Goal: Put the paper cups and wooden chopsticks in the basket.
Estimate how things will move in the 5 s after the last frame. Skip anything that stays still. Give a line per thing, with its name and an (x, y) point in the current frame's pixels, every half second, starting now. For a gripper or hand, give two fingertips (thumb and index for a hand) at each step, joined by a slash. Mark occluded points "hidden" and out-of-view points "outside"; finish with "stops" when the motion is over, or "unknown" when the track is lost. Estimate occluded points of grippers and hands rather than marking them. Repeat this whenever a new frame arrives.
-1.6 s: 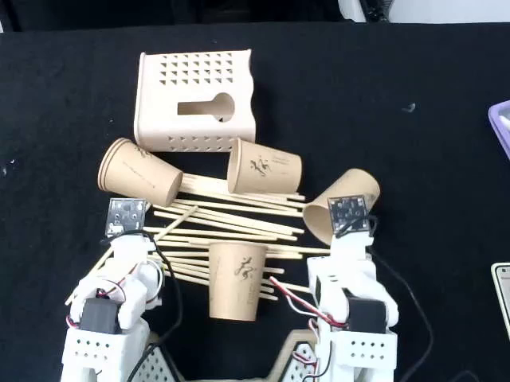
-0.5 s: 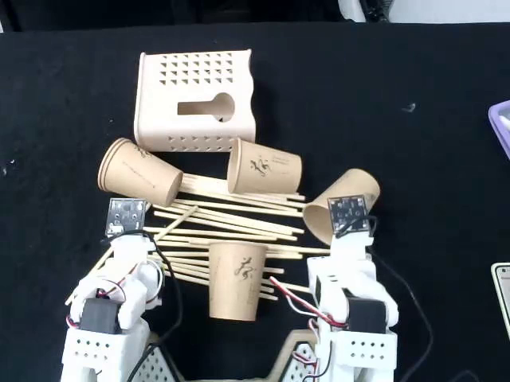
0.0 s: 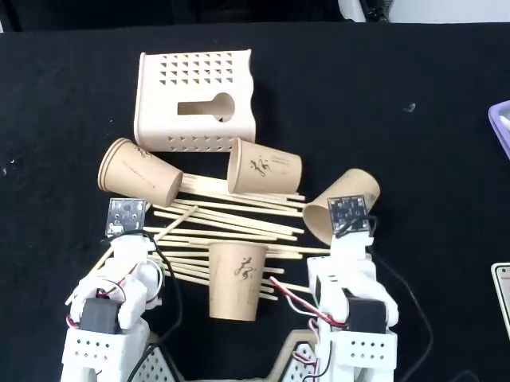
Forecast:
left gripper: (139, 239)/(145, 240) (117, 235)/(126, 236) (95, 232)/(106, 231) (78, 228)/(91, 226) (75, 224)/(90, 221) (72, 220)/(89, 215) (71, 215)/(89, 209) (76, 205)/(94, 199) (81, 194)/(99, 189) (89, 172)/(108, 167) (113, 100)/(132, 97)
right gripper: (340, 236)/(348, 235) (343, 215)/(362, 212) (346, 195)/(376, 189) (340, 173)/(377, 165) (300, 144)/(331, 137) (260, 115)/(285, 109) (234, 91)/(255, 86) (262, 83)/(285, 80) (290, 76)/(315, 74) (316, 71)/(344, 71) (335, 78)/(368, 76)

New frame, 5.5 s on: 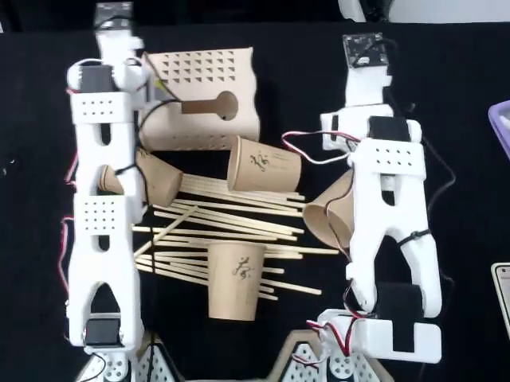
beige plastic basket: (198, 99) (214, 104) (217, 105) (220, 105) (221, 106) (222, 106) (222, 106) (230, 106) (245, 105) (252, 108) (256, 109)
brown paper cup: (264, 166) (265, 169) (265, 169) (266, 170) (267, 171) (267, 171) (267, 171) (270, 173) (275, 177) (286, 183) (291, 184)
left gripper: (139, 93)/(156, 92) (160, 97)/(179, 99) (164, 97)/(183, 97) (167, 97)/(186, 97) (171, 98)/(190, 99) (159, 102)/(177, 101) (142, 105)/(159, 102) (147, 109)/(163, 106) (167, 113)/(183, 111) stops
right gripper: (341, 107)/(373, 104) (324, 94)/(354, 92) (295, 90)/(323, 87) (285, 88)/(313, 84) (296, 89)/(325, 87) (293, 91)/(323, 88) (284, 93)/(316, 89) (282, 93)/(313, 89) (285, 94)/(314, 88) (288, 88)/(315, 80) (299, 86)/(320, 75)
human hand: outside outside outside outside outside outside outside outside (287, 380)/(277, 357) (305, 380)/(287, 339) (310, 380)/(292, 352)

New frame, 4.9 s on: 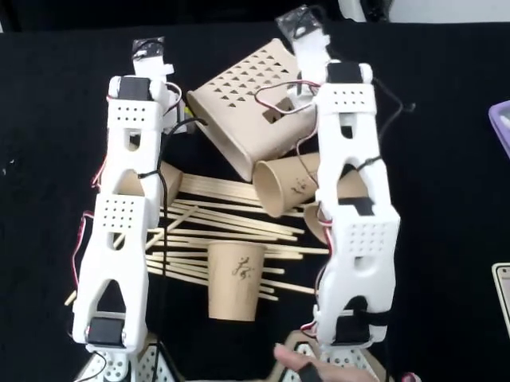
beige plastic basket: (255, 109) (260, 111) (285, 89) (284, 82) (276, 83) (249, 86) (242, 114) (229, 130) (224, 135) (223, 136) (225, 125)
brown paper cup: (291, 184) (292, 184) (291, 182) (290, 181) (290, 181) (292, 186) (313, 195) (346, 200) (352, 201) stops
brown paper cup: (341, 207) (341, 207) (341, 207) (341, 207) (341, 207) (343, 209) (386, 230) (403, 235) stops
left gripper: (171, 114)/(186, 112) (171, 114)/(186, 112) (171, 114)/(186, 112) (160, 114)/(175, 111) (152, 114)/(168, 111) (144, 114)/(160, 111) (144, 114)/(160, 111) (117, 99)/(134, 94) (113, 98)/(130, 93) (114, 79)/(133, 74) (120, 72)/(140, 66)
right gripper: (296, 86)/(320, 75) (308, 84)/(320, 77) (317, 63)/(327, 57) (298, 56)/(307, 51) (281, 56)/(290, 50) (267, 44)/(276, 40) (243, 81)/(252, 76) (215, 108)/(226, 99) (218, 116)/(241, 96) (245, 103)/(263, 91) (255, 96)/(269, 87)
human hand: (300, 380)/(276, 349) (351, 380)/(359, 366) outside outside outside outside outside outside outside outside outside

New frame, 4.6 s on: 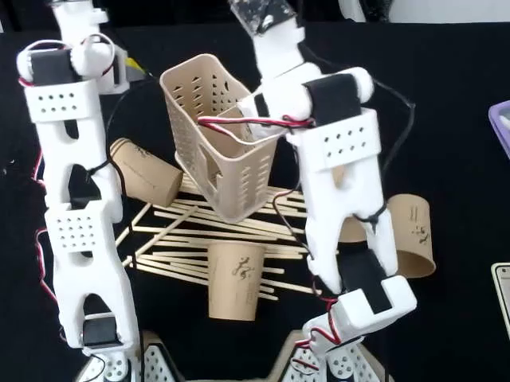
beige plastic basket: (223, 136) (226, 122) (229, 109) (231, 97) (231, 97) (230, 98) (227, 98) (225, 98) stops
left gripper: (115, 75)/(134, 69) (121, 71)/(141, 66) (128, 67)/(149, 62) (136, 62)/(158, 58) (154, 55)/(177, 56) (164, 70)/(184, 73) (165, 73)/(184, 73) stops
right gripper: (252, 100)/(268, 91) (256, 95)/(269, 87) (260, 90)/(271, 82) (263, 86)/(272, 79) (263, 86)/(272, 79) (264, 84)/(273, 78) (272, 79)/(284, 73) (279, 83)/(299, 79) (286, 87)/(314, 84) (285, 87)/(317, 84) (274, 81)/(306, 76)

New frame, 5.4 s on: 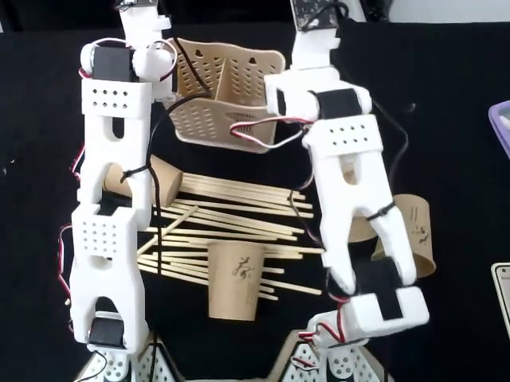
beige plastic basket: (223, 95) (229, 99) (227, 109) (223, 118) stops
brown paper cup: (406, 236) (406, 236) (406, 236) (406, 236) (406, 236) (406, 236) (406, 236) (406, 236) (406, 236) (407, 235) (413, 221)
left gripper: (163, 75)/(182, 73) (167, 80)/(186, 79) (165, 85)/(183, 84) (161, 83)/(180, 83) (160, 73)/(183, 71) (127, 55)/(155, 54) (97, 129)/(125, 127) (115, 195)/(139, 195) (129, 211)/(150, 211) (131, 212)/(152, 213) (132, 214)/(154, 216)
right gripper: (279, 75)/(304, 71) (280, 70)/(295, 68) (279, 77)/(290, 76) (278, 80)/(293, 78) (281, 65)/(306, 62) (290, 45)/(328, 43) (321, 110)/(365, 101) (359, 224)/(391, 237) (373, 265)/(401, 286) (394, 261)/(408, 273) (421, 231)/(432, 233)

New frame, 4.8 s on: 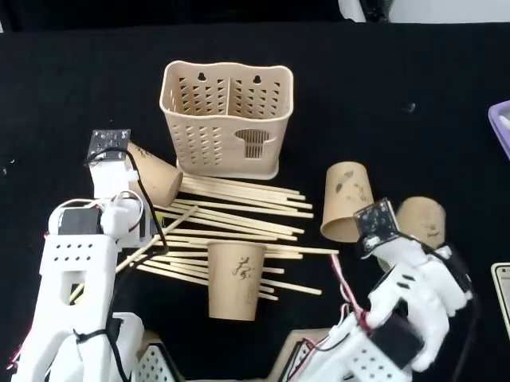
brown paper cup: (413, 238) (413, 195) (327, 108) (273, 65) (258, 67) (257, 76) (257, 86) (257, 96) (257, 102) stops
right gripper: (413, 251)/(422, 257) (433, 201)/(446, 197) (354, 103)/(367, 102) (303, 55)/(314, 55) (284, 56)/(296, 56) (282, 66)/(296, 64) (288, 73)/(310, 68) (301, 78)/(332, 68) (326, 129)/(359, 111) (353, 210)/(379, 187) (357, 225)/(379, 206)

